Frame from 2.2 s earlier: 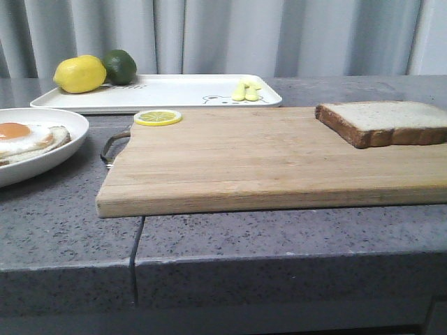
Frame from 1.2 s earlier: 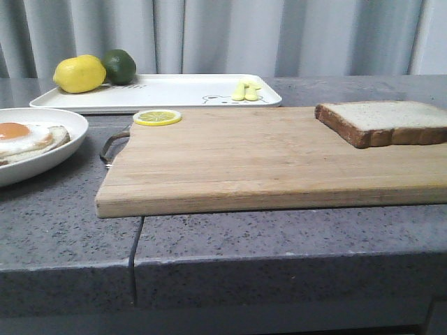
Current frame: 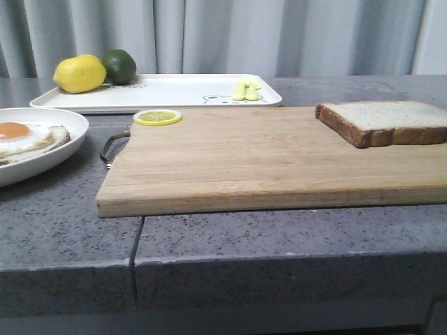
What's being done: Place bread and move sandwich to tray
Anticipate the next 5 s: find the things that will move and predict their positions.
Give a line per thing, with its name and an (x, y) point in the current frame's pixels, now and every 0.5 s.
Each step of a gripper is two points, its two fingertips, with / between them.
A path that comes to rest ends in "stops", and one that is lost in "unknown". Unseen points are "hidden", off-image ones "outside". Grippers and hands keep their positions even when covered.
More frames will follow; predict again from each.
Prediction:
slice of white bread: (386, 123) (386, 123) (386, 123) (386, 123) (384, 122) (348, 70) (177, 29) (42, 51) (8, 85) (13, 112) (13, 112)
robot's right gripper: outside outside outside (440, 114)/outside (443, 124)/outside (412, 57)/(418, 64) outside (93, 43)/(100, 53) (26, 81)/(35, 91) (43, 86)/(73, 109) (27, 29)/(27, 29)

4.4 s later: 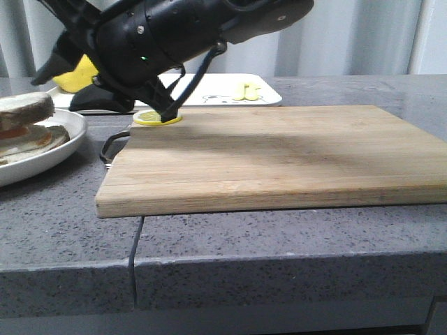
slice of white bread: (13, 112) (13, 112) (13, 112) (13, 112) (13, 112) (10, 111) (29, 94) (79, 33) (159, 44) (162, 66) (161, 73)
round white plate: (21, 145) (21, 145) (21, 145) (21, 145) (21, 145) (17, 145) (34, 128) (82, 57) (158, 61) (161, 81) (158, 89)
bread topped with fried egg: (18, 142) (18, 142) (18, 142) (18, 142) (18, 142) (15, 142) (34, 122) (89, 54) (164, 61) (164, 81) (162, 85)
robot's left gripper: outside outside outside outside outside outside outside (3, 55)/(5, 54) (111, 63)/(112, 62) (111, 84)/(112, 84) (102, 87)/(114, 79)
robot's right gripper: (35, 83)/(64, 107) (37, 45)/(43, 48) outside outside outside outside outside outside outside stops

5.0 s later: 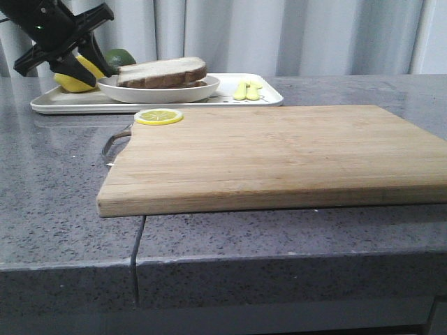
robot's left gripper: (102, 87)/(114, 79) (89, 43)/(98, 38) outside outside outside outside outside outside outside outside outside

